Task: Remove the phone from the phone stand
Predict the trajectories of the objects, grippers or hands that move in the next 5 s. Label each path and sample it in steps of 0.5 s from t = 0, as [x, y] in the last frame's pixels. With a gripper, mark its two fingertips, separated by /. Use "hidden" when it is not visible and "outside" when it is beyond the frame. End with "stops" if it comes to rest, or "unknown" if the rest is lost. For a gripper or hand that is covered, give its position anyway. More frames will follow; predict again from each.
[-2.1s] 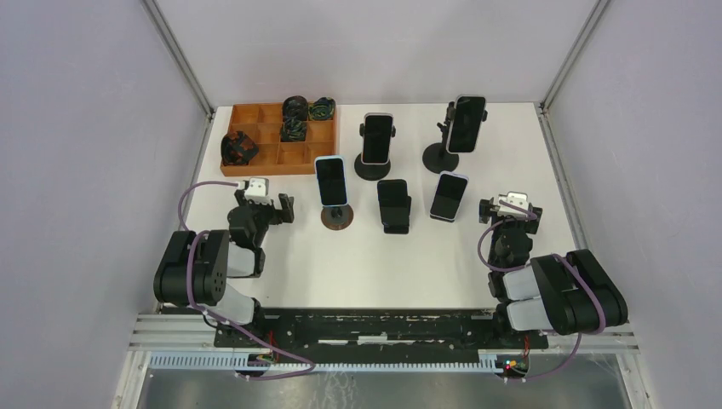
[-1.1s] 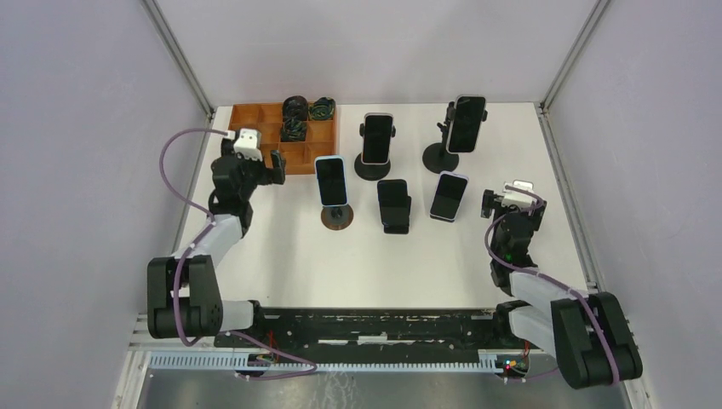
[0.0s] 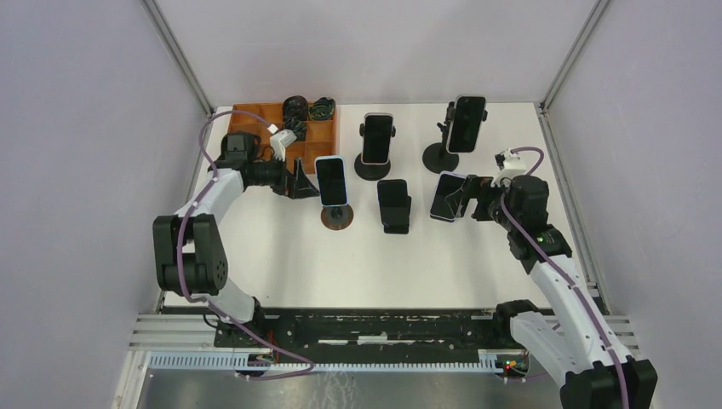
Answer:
phone in light blue case: [331, 181] [331, 181] [331, 178] [329, 183] [327, 200] [327, 212] [341, 208] [346, 205] [341, 206] stops
phone stand with round wooden base: [335, 202] [335, 202] [337, 200] [333, 207] [328, 225] [328, 237] [341, 235] [341, 234] [331, 237] stops
robot's left gripper: [303, 187]/[318, 193] [318, 187]/[330, 193] [330, 188]/[332, 190] [327, 198]/[328, 199] [322, 214]/[322, 217] [323, 226]/[323, 229] [325, 215]/[325, 240] [318, 216]/[320, 249] [322, 205]/[324, 239] [324, 209]/[324, 244] [319, 220]/[316, 258]
robot's right gripper: [447, 197]/[477, 197] [433, 197]/[458, 191] [406, 209]/[425, 198] [381, 215]/[399, 200] [338, 225]/[350, 203] [330, 229]/[334, 216] [337, 228]/[338, 224] [350, 212]/[350, 208] [338, 223]/[336, 219] stops

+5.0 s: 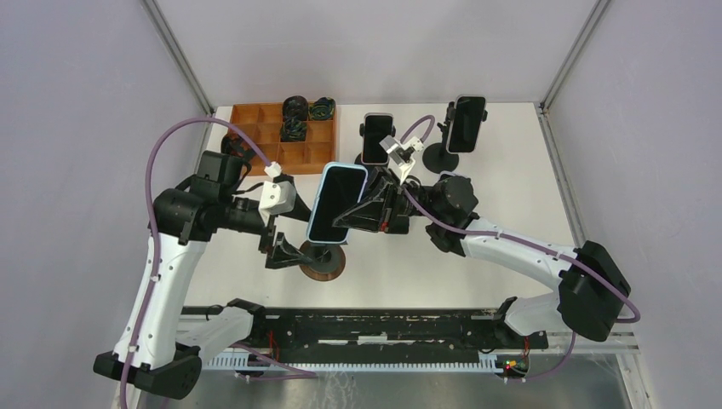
phone in light blue case: [336, 203] [340, 198] [332, 199] [328, 194] [342, 204] [356, 205] [362, 207] [354, 222] [329, 259] [317, 272] [316, 273]
phone stand with round wooden base: [328, 235] [329, 232] [322, 234] [318, 228] [315, 233] [316, 227] [311, 214] [295, 187] [282, 163] [285, 166] [288, 172]
robot's left gripper: [319, 222]/[316, 260] [320, 213]/[321, 252] [326, 213]/[326, 241] [323, 233]/[323, 233] [320, 240]/[320, 240] [323, 234]/[323, 234] [312, 209]/[312, 209] [294, 193]/[294, 193] [285, 166]/[285, 166] [288, 170]/[288, 170] [291, 178]/[291, 178]
robot's right gripper: [332, 220]/[330, 216] [334, 216]/[332, 212] [325, 218]/[322, 214] [322, 212]/[321, 208] [325, 204]/[324, 195] [342, 194]/[342, 189] [358, 184]/[359, 182] [350, 200]/[351, 198] [314, 255]/[315, 254] [297, 265]/[300, 264] [301, 244]/[323, 234]

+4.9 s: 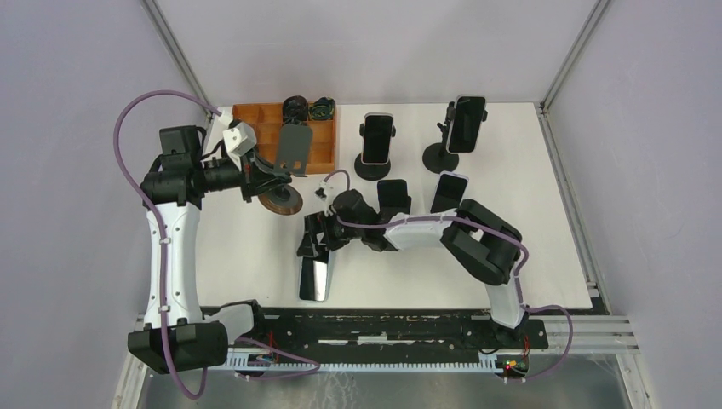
phone stand with round wooden base: [288, 171] [289, 180] [298, 199] [307, 212] [320, 217] [323, 233] [319, 228] [312, 213] [312, 206] [309, 195] [308, 193]
robot's left gripper: [291, 177]/[291, 177] [294, 185]/[294, 185] [303, 204]/[303, 204] [306, 206]/[307, 227] [309, 206]/[309, 240] [315, 203]/[314, 226] [315, 208]/[315, 208] [313, 195]/[313, 195] [317, 188]/[317, 188] [312, 180]/[312, 180] [310, 166]/[307, 190]
robot's right gripper: [299, 251]/[320, 243] [320, 198]/[339, 182] [316, 194]/[320, 173] [308, 195]/[308, 195] [320, 204]/[320, 204] [316, 221]/[316, 221] [316, 228]/[321, 208] [350, 206]/[368, 182] [371, 210]/[393, 190] [382, 221]/[405, 202] [388, 216]/[415, 202]

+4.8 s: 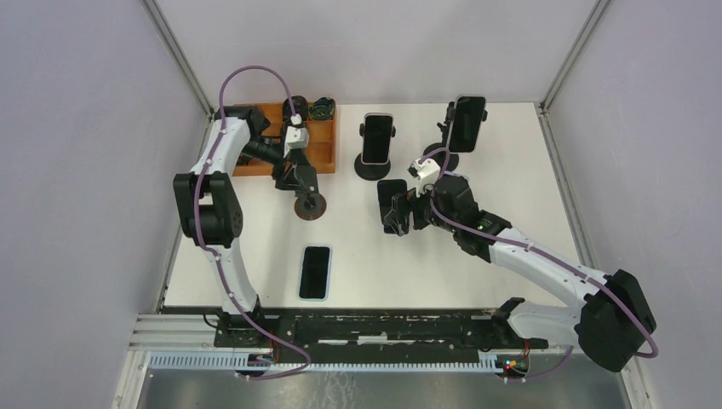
black phone: [393, 201] [393, 201] [393, 201] [390, 200] [389, 198] [375, 205] [357, 216] [342, 221] [328, 218] stops
black folding phone stand: [395, 215] [395, 215] [395, 215] [395, 215] [394, 213] [373, 222] [350, 237] [331, 244] [318, 239] [310, 241] [311, 239]
robot's left gripper: [312, 169]/[309, 190] [298, 139]/[302, 162] [289, 135]/[301, 155] [282, 134]/[299, 151] [286, 154]/[300, 175] [304, 175]/[308, 200] [317, 191]/[315, 221] [323, 211]/[318, 243] [319, 216]/[318, 227] [313, 224]/[313, 227] [317, 222]/[316, 226]
robot's right gripper: [386, 217]/[412, 202] [389, 214]/[416, 202] [387, 209]/[413, 198] [384, 208]/[402, 199] [386, 206]/[393, 203] [370, 216]/[373, 213] [350, 233]/[346, 229] [335, 234]/[331, 231] [323, 230]/[319, 225] [314, 229]/[311, 225] [317, 226]/[316, 223]

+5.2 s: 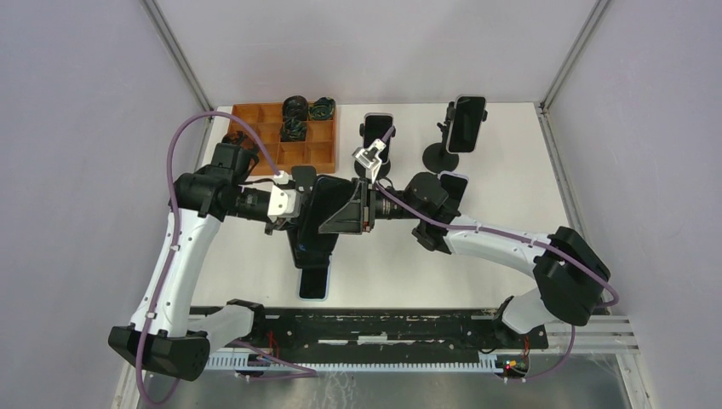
black phone: [325, 215] [339, 215] [364, 206] [367, 242] [356, 272] [351, 271] [349, 272] [339, 276] [333, 278] stops
robot's right gripper: [319, 225]/[319, 222] [327, 204]/[327, 202] [356, 183]/[356, 182] [366, 238]/[367, 238] [342, 260]/[344, 260] [335, 249]/[357, 243] [354, 259]/[377, 247] [333, 278]/[351, 270] [343, 239]/[357, 226] [320, 243]/[321, 228] [310, 239]/[310, 238]

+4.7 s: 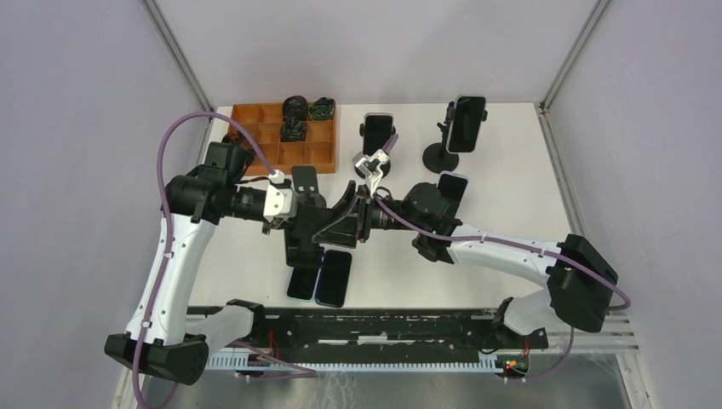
black folding phone stand: [307, 237] [317, 241] [354, 229] [350, 219] [357, 217] stops
phone in lavender case: [448, 195] [448, 195] [448, 195] [448, 195] [448, 195] [448, 195] [448, 195] [443, 197] [433, 199] [423, 201] [397, 211]
small dark phone stand: hidden hidden hidden [444, 206] [444, 206] [444, 206] [444, 206] [438, 206] [425, 206] [413, 206] [380, 216]
robot's left gripper: [317, 218]/[317, 222] [318, 198]/[313, 239] [315, 193]/[312, 234] [314, 194]/[312, 234] [313, 196]/[311, 235] [305, 177]/[309, 216] [281, 150]/[303, 178] [270, 143]/[297, 164] [286, 155]/[310, 177] [309, 180]/[323, 205] [321, 187]/[325, 223]
robot's right gripper: [311, 239]/[310, 229] [318, 237]/[318, 236] [354, 227]/[354, 226] [347, 217]/[347, 217] [355, 225]/[365, 208] [375, 200]/[397, 177] [424, 203]/[454, 192] [443, 202]/[471, 200] [434, 196]/[447, 195] [428, 201]/[435, 200] [391, 217]/[394, 213]

